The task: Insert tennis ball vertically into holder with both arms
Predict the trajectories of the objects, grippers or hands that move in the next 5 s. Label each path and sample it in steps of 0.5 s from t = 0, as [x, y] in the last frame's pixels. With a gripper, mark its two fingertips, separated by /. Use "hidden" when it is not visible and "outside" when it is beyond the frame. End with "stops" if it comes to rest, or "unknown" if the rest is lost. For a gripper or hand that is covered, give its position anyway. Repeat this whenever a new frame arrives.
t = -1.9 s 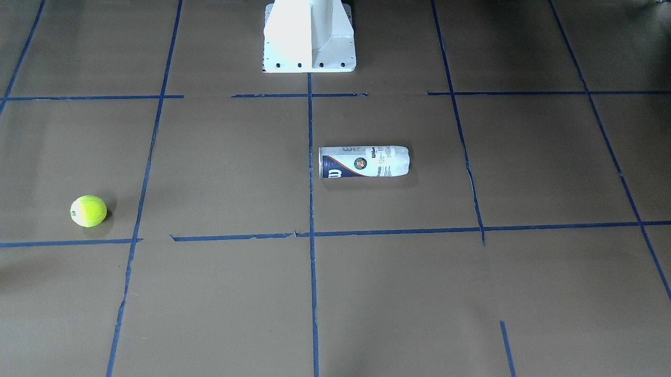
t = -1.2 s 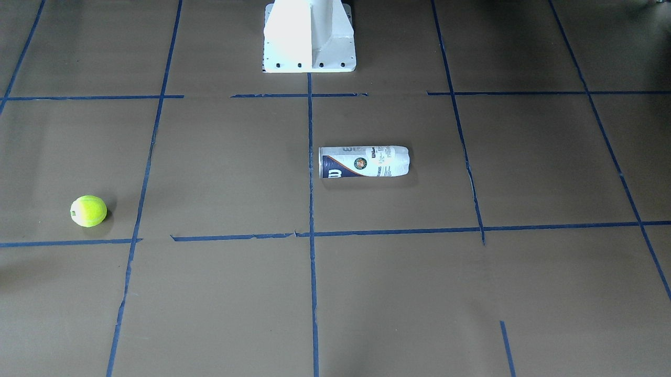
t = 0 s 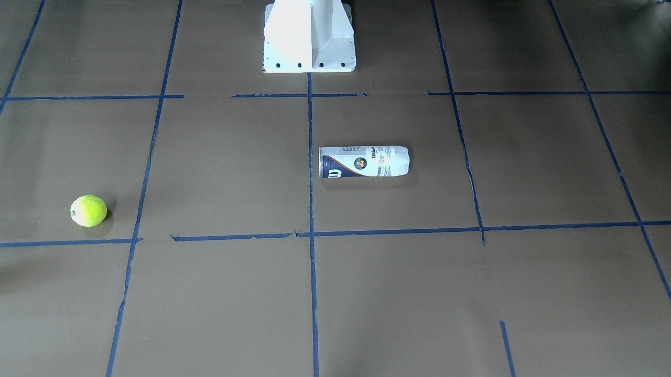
robot's left gripper: outside/[659, 189] [583, 238]/[539, 205] [442, 221]/[414, 188] [358, 186]/[342, 156] [338, 170]/[330, 141] [337, 170]/[331, 142] [340, 172]/[335, 143] [340, 176]/[335, 148] [339, 181]/[335, 154] stops

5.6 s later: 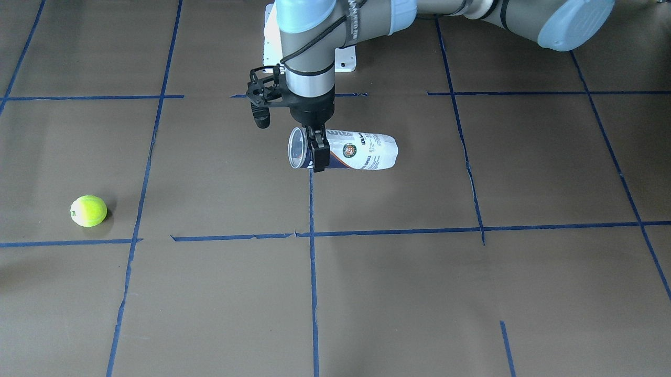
white tennis ball can: [344, 150] [317, 151] [309, 151] [309, 152] [310, 157] stops
robot's left gripper: [319, 171]/[312, 147] [293, 170]/[280, 142] [309, 163]/[294, 133] [307, 163]/[293, 136] [309, 170]/[295, 144] stops
robot's right gripper: outside outside outside outside outside outside outside outside [73, 205]/[28, 219] [98, 204]/[55, 217] [110, 207]/[70, 220]

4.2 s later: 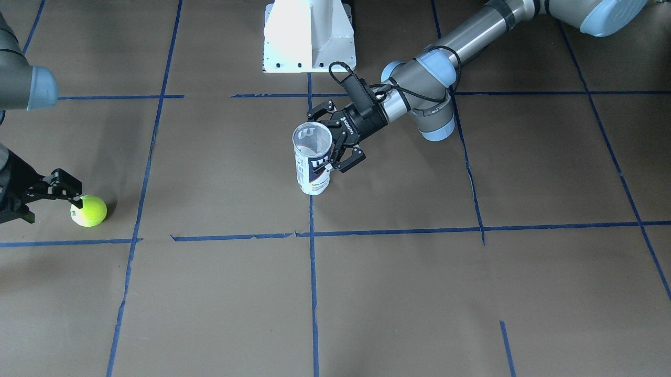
yellow tennis ball: [89, 210] [91, 212] [94, 213] [106, 206] [140, 180] [174, 154] [254, 118] [288, 122] [311, 132] [311, 150] [311, 168]
robot's right gripper: [86, 205]/[41, 218] [104, 204]/[62, 217] [109, 212]/[79, 221] [119, 215]/[89, 225] [154, 197]/[121, 205] [208, 151]/[174, 155] [277, 121]/[242, 123] [331, 131]/[296, 129] [329, 134]/[295, 132] [335, 131]/[288, 129] [316, 128]/[268, 127]

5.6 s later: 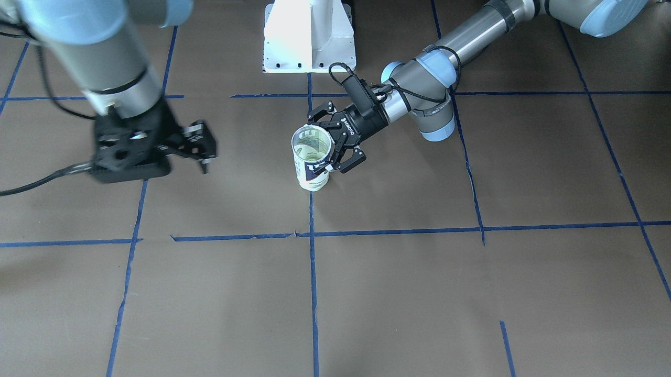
yellow tennis ball with logo: hidden hidden hidden hidden hidden hidden hidden hidden [0, 292] [86, 200] [199, 142]
robot's right gripper: [196, 170]/[141, 177] [54, 216]/outside outside outside outside outside outside outside [22, 267]/outside [127, 165]/[89, 173] [256, 114]/[223, 118]

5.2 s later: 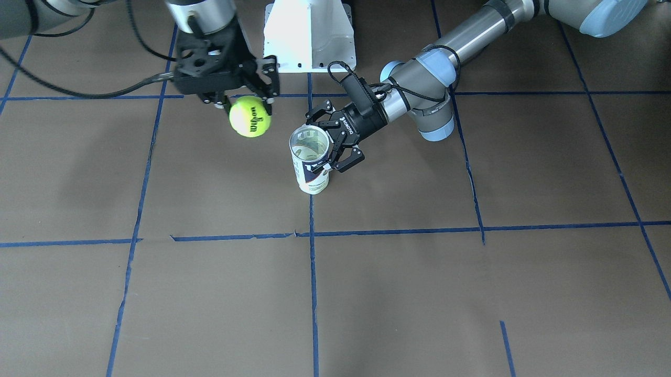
yellow tennis ball with logo: [250, 116] [269, 131] [289, 146] [309, 161] stops
robot's left gripper: [310, 172]/[294, 144] [310, 172]/[294, 143] [310, 172]/[294, 144] [310, 172]/[294, 144] [310, 167]/[292, 134] [306, 151]/[286, 115] [332, 178]/[305, 141] [395, 236]/[357, 199] [500, 277]/[452, 245] [589, 288]/[534, 264] [662, 268]/[605, 247]
robot's right gripper: [294, 112]/[260, 115] [326, 117]/[293, 118] [333, 114]/[285, 116] [329, 115]/[280, 118] [266, 139]/[215, 146] [168, 170]/[112, 182] [52, 195]/outside outside outside outside outside

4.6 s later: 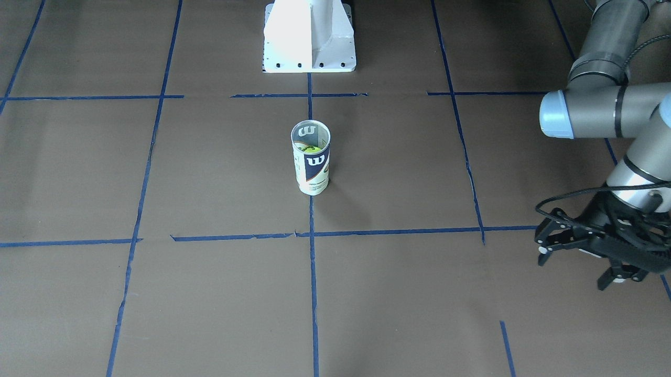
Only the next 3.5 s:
robot's left gripper: [597, 288]/[541, 264] [670, 263]/[613, 244] outside outside outside stops

